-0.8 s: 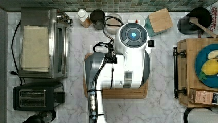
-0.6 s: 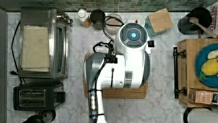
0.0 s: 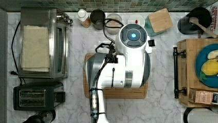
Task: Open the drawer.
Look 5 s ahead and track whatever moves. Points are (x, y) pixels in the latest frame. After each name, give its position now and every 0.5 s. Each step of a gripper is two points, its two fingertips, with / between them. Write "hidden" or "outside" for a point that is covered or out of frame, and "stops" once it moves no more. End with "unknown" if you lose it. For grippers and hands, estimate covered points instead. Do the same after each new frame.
wooden drawer with black handle: (202, 73) (202, 73) (202, 73) (202, 73) (202, 73) (202, 73) (202, 73) (202, 73) (202, 73) (200, 73) (190, 73)
gripper: (131, 61)/(116, 50) (143, 56)/(126, 53) (165, 56)/(148, 55) (186, 66)/(170, 64) (190, 64)/(174, 62) (182, 64)/(167, 63) (179, 63)/(164, 62) (179, 65)/(164, 65) (178, 68)/(163, 68) (177, 69)/(163, 69) (165, 70)/(152, 66)

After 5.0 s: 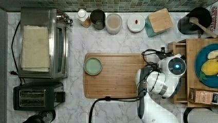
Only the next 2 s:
wooden drawer with black handle: (190, 73) (175, 73) (166, 73) stops
gripper: (165, 70)/(152, 66) (148, 69)/(134, 66) (142, 69)/(128, 65) stops

